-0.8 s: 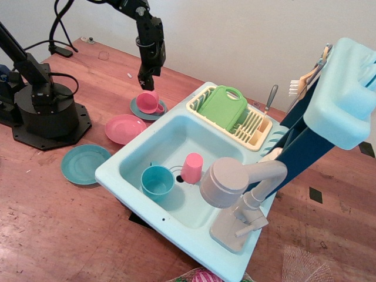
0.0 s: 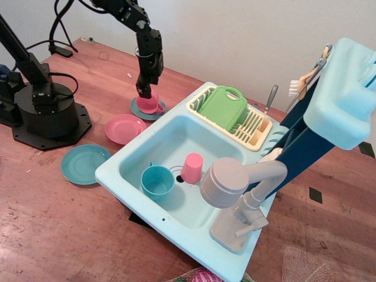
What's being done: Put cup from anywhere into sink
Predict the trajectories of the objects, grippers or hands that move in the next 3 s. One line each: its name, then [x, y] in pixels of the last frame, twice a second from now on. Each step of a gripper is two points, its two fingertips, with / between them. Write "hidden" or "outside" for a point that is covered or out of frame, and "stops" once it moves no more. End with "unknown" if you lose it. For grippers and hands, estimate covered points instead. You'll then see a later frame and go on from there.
pink cup with handle: [149, 103] [148, 103] [148, 102] [150, 103] [157, 103] [172, 83] [197, 81]
black robot gripper: [142, 97]/[149, 98] [138, 94]/[144, 96] [139, 98]/[145, 99] [148, 99]/[154, 101] [156, 97]/[163, 99] [170, 74]/[177, 76] [195, 70]/[203, 73]

